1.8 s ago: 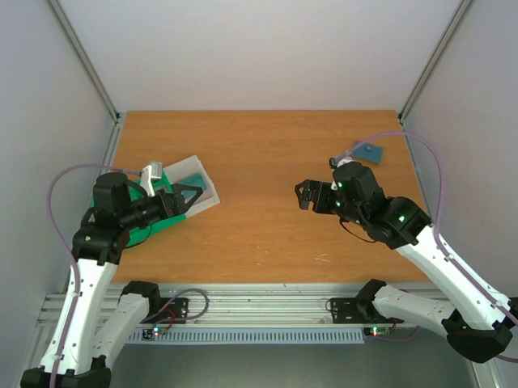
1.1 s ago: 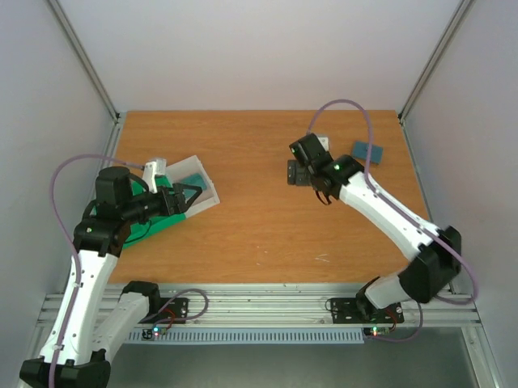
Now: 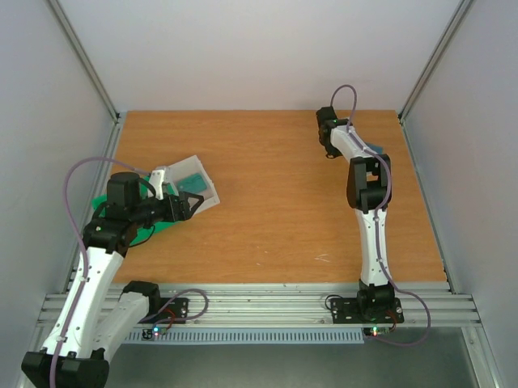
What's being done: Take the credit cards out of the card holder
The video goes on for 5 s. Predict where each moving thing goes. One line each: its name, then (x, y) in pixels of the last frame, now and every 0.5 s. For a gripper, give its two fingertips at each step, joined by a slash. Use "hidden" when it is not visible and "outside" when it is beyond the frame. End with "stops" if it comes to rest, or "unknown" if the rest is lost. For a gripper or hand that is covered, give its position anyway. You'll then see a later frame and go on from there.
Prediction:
blue card holder: (367, 152) (367, 152) (361, 161) (336, 180) hidden hidden (272, 231) (267, 230) (260, 231) stops
robot's left gripper: (185, 198)/(205, 199) (185, 198)/(205, 199) (186, 198)/(205, 199) (186, 199)/(205, 199) (184, 199)/(204, 200) (185, 202)/(204, 201) (198, 211)/(216, 210) (213, 221)/(230, 220) (219, 226)/(235, 225) (224, 230)/(237, 228) (228, 232)/(240, 230)
robot's right gripper: (347, 152)/(357, 147) (353, 152)/(355, 150) (352, 159)/(352, 159) (321, 179)/(321, 179) (279, 213)/(279, 213) (269, 242)/(275, 234) (289, 228)/(299, 225) (272, 229)/(284, 227) (263, 227)/(273, 224) (263, 234)/(272, 233) (263, 232)/(264, 232)

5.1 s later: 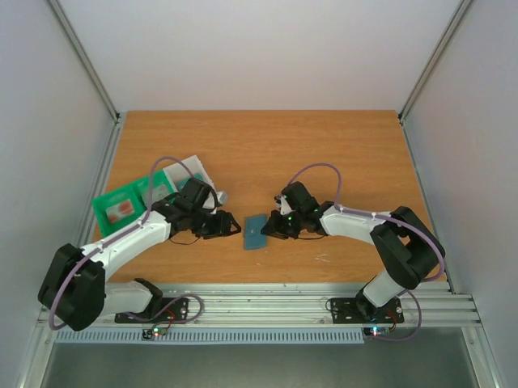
blue card holder: (256, 232) (253, 241) (254, 241) (252, 240) (252, 240) (255, 241) (258, 241) (259, 241) (261, 239) stops
robot's left gripper: (231, 232)/(243, 230) (238, 240)/(250, 238) (247, 246)/(257, 245) (247, 241)/(253, 242) (242, 239)/(242, 239) (242, 237)/(242, 237) (249, 234)/(249, 234) (249, 235)/(249, 235) (248, 236)/(248, 236) (247, 236)/(247, 236) (243, 238)/(243, 238)
robot's right gripper: (262, 233)/(262, 233) (256, 241)/(257, 241) (259, 242)/(260, 242) (257, 241)/(258, 241) (258, 242)/(258, 242) (265, 248)/(274, 245) (257, 246)/(270, 240) (256, 246)/(269, 241) (264, 244)/(271, 240) (272, 237)/(278, 233) (274, 237)/(278, 235)

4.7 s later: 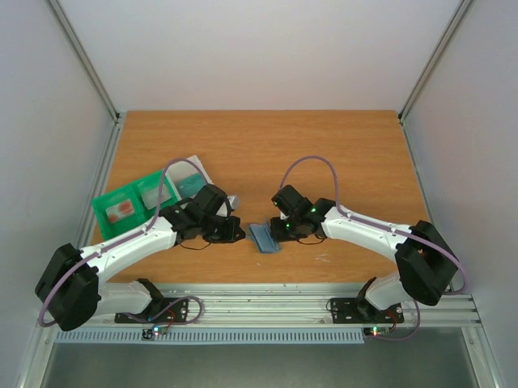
robot's left gripper: (247, 236)/(247, 236) (240, 240)/(240, 240) (236, 237)/(236, 237) (238, 239)/(238, 239) (237, 239)/(237, 239) (226, 236)/(237, 234) (236, 244)/(246, 242) (240, 242)/(246, 241) (245, 240)/(245, 240) stops
robot's right gripper: (273, 236)/(277, 233) (277, 238)/(281, 235) (286, 244)/(288, 243) (278, 232)/(287, 227) (255, 238)/(262, 233) (265, 246)/(269, 244) (268, 243)/(271, 242) (268, 243)/(271, 242) (266, 244)/(274, 241) (257, 245)/(270, 239) (255, 249)/(269, 244)

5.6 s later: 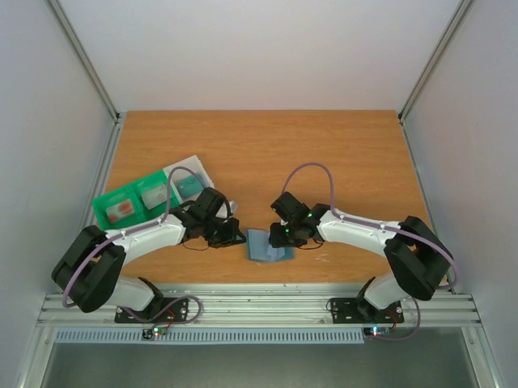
robot's right gripper: (270, 244)/(280, 239) (262, 237)/(276, 229) (253, 246)/(267, 238) (255, 248)/(266, 242) (262, 247)/(270, 242) (273, 239)/(283, 233) (255, 245)/(269, 237) (255, 251)/(267, 244) (256, 251)/(268, 244) (253, 253)/(267, 246) (251, 255)/(266, 248)

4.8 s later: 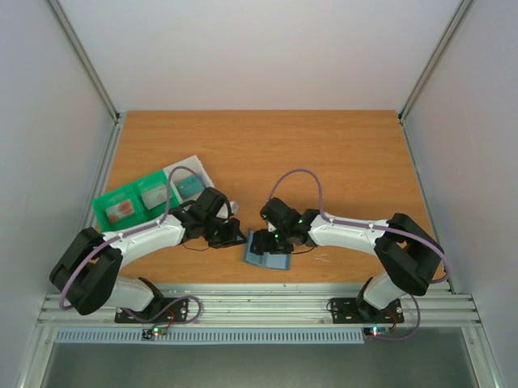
blue card holder: (268, 250) (265, 248) (262, 247) (261, 246) (261, 245) (260, 243) (258, 244) (255, 244) stops
robot's left gripper: (249, 242)/(249, 242) (246, 239)/(246, 239) (240, 241)/(240, 241) (239, 241)/(239, 241) (239, 240)/(239, 240) (239, 241)/(239, 241) (237, 243)/(237, 243) (231, 238)/(239, 237) (243, 235)/(251, 233) (251, 240)/(256, 239) (256, 239)/(256, 239)
robot's right gripper: (252, 255)/(266, 248) (251, 254)/(266, 248) (247, 255)/(263, 249) (243, 257)/(260, 251) (247, 255)/(263, 249) (253, 253)/(270, 246) (267, 250)/(278, 244) (268, 241)/(274, 238) (268, 240)/(271, 239) stops

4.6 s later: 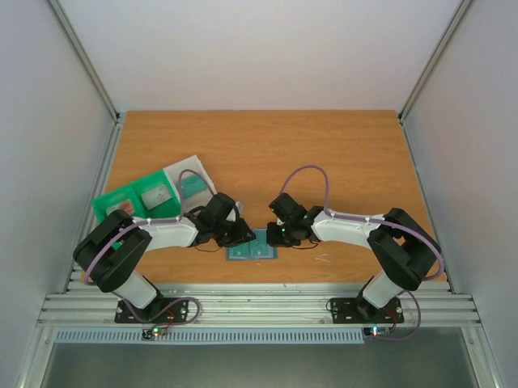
teal credit card: (261, 244) (260, 244) (252, 243) (250, 243) (248, 243) (246, 243) (244, 242) (244, 241) (248, 244) (254, 252) (254, 247)
robot's left gripper: (253, 240)/(258, 238) (256, 239)/(256, 239) (250, 237)/(250, 237) (249, 237)/(249, 237) (246, 236)/(246, 236) (243, 238)/(243, 238) (240, 236)/(240, 236) (239, 234)/(239, 234) (244, 238)/(244, 238) (250, 247)/(250, 247) (252, 251)/(252, 251)
robot's right gripper: (268, 242)/(270, 241) (268, 242)/(270, 241) (268, 242)/(270, 241) (268, 242)/(270, 241) (269, 242)/(271, 241) (269, 242)/(271, 241) (270, 242)/(271, 241) (274, 234)/(279, 231) (266, 239)/(271, 230) (259, 246)/(264, 234) (259, 244)/(259, 244)

